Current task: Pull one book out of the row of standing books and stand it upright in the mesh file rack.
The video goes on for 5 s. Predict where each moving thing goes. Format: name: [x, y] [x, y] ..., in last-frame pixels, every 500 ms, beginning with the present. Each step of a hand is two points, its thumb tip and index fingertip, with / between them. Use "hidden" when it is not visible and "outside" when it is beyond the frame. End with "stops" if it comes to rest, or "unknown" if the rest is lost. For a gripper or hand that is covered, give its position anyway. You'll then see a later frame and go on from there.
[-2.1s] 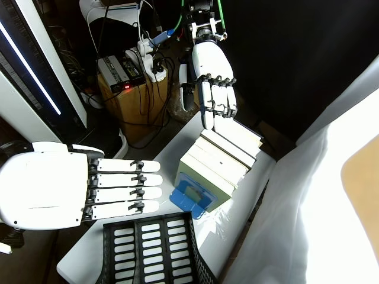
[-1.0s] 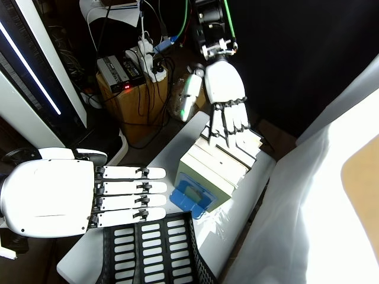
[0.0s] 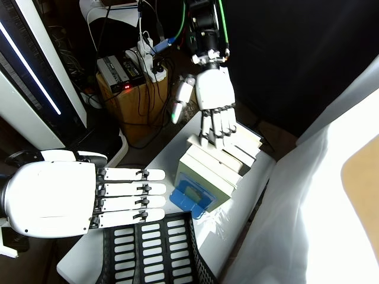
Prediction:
beige book: [210, 162] [202, 158] [197, 155] [192, 152] stops
left robot hand: [107, 160]/[165, 175] [106, 160]/[163, 176] [105, 159]/[163, 176] [105, 159]/[162, 176] [105, 160]/[161, 177] [102, 155]/[160, 167] [122, 138]/[167, 141] [146, 121]/[176, 114] [159, 119]/[190, 104] [162, 128]/[195, 109] [166, 138]/[197, 118]
right robot hand: [174, 123]/[204, 147] [161, 114]/[189, 139] [149, 106]/[175, 133] [137, 97]/[161, 127] [139, 94]/[160, 124] [147, 88]/[169, 121] [179, 89]/[214, 115] [202, 88]/[242, 106] [205, 88]/[246, 105] stops

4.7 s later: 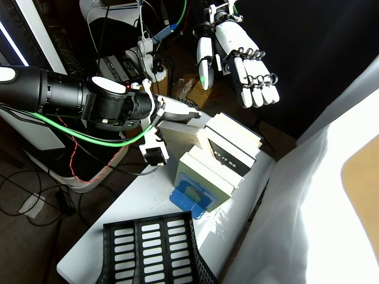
left robot hand: [163, 131]/[195, 112] [168, 143]/[198, 122] [169, 146]/[198, 127] [168, 144]/[196, 128] [167, 142]/[194, 129] [168, 143]/[194, 130] [168, 144]/[194, 131] [169, 145]/[194, 131] [169, 145]/[194, 131] [168, 144]/[194, 131] [167, 145]/[195, 128]
right robot hand: [206, 89]/[247, 107] [205, 90]/[246, 107] [205, 91]/[245, 108] [205, 91]/[244, 108] [204, 92]/[244, 109] [202, 95]/[245, 112] [198, 95]/[245, 115] [195, 89]/[241, 119] [196, 88]/[242, 118] [196, 87]/[242, 118] [199, 84]/[248, 114]

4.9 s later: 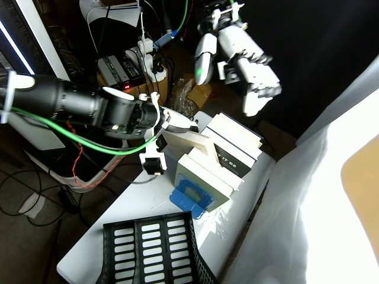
left robot hand: [167, 145]/[194, 129] [168, 143]/[198, 123] [169, 142]/[200, 121] [169, 142]/[199, 122] [167, 140]/[197, 123] [161, 133]/[193, 117] [147, 119]/[188, 88] [149, 121]/[191, 89] [142, 122]/[187, 88] [146, 146]/[191, 114] [151, 160]/[196, 144]
right robot hand: [200, 85]/[249, 115] [194, 80]/[247, 112] [192, 76]/[248, 109] [193, 73]/[250, 106] [192, 77]/[246, 110] [196, 80]/[248, 111] [215, 83]/[268, 100] [210, 86]/[262, 103] [217, 82]/[274, 98] [224, 81]/[282, 95] [225, 82]/[283, 97]

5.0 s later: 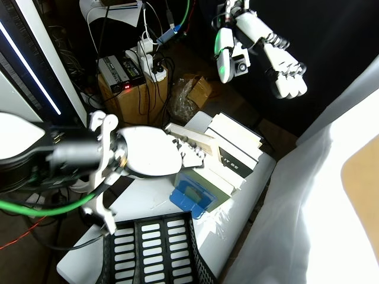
left robot hand: [151, 160]/[196, 144] [156, 162]/[204, 147] [160, 164]/[211, 151] [159, 154]/[208, 139] [156, 144]/[198, 122] [158, 143]/[193, 113] [160, 143]/[192, 116] [165, 141]/[198, 112] [171, 146]/[203, 118] [178, 148]/[206, 125] [180, 149]/[202, 134]
right robot hand: [225, 82]/[283, 97] [226, 81]/[284, 95] [227, 79]/[284, 94] [228, 77]/[284, 90] [231, 77]/[287, 86] [230, 77]/[288, 86] [229, 76]/[288, 85] [226, 75]/[291, 89] [217, 76]/[287, 95] [204, 74]/[278, 96] [204, 68]/[281, 88]

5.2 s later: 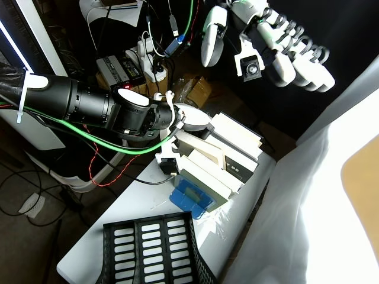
beige book: [198, 156] [198, 156] [195, 152] [192, 149] [189, 145] [191, 141] [191, 143] [168, 156] [143, 208] [140, 259] [164, 258]
left robot hand: [180, 150]/[199, 137] [180, 150]/[199, 137] [174, 145]/[194, 132] [168, 141]/[189, 128] [162, 137]/[185, 123] [162, 131]/[188, 120] [163, 128]/[193, 112] [141, 136]/[176, 120] [116, 180]/[155, 169] [117, 231]/[156, 231] [145, 232]/[180, 231]
right robot hand: [207, 66]/[284, 85] [214, 62]/[296, 78] [223, 65]/[299, 82] [232, 69]/[303, 86] [244, 72]/[307, 82] [247, 71]/[306, 80] [248, 68]/[307, 77] [246, 71]/[304, 79] [244, 72]/[303, 78] [240, 78]/[293, 80] [235, 79]/[285, 81]

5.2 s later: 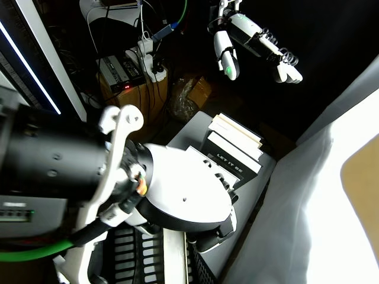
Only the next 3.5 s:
beige book: [174, 257] [182, 266] hidden hidden hidden hidden hidden [174, 263]
left robot hand: [156, 233]/[190, 231] [168, 248]/[200, 250] [168, 275]/[202, 278] [166, 272]/[215, 272] [164, 270]/[229, 267] [161, 232]/[229, 233] [158, 185]/[225, 191] [154, 139]/[222, 150]
right robot hand: [233, 79]/[282, 82] [230, 78]/[279, 79] [227, 81]/[275, 82] [226, 78]/[274, 78] [225, 75]/[273, 75] [217, 78]/[267, 81] [208, 83]/[258, 91] [199, 88]/[250, 100]

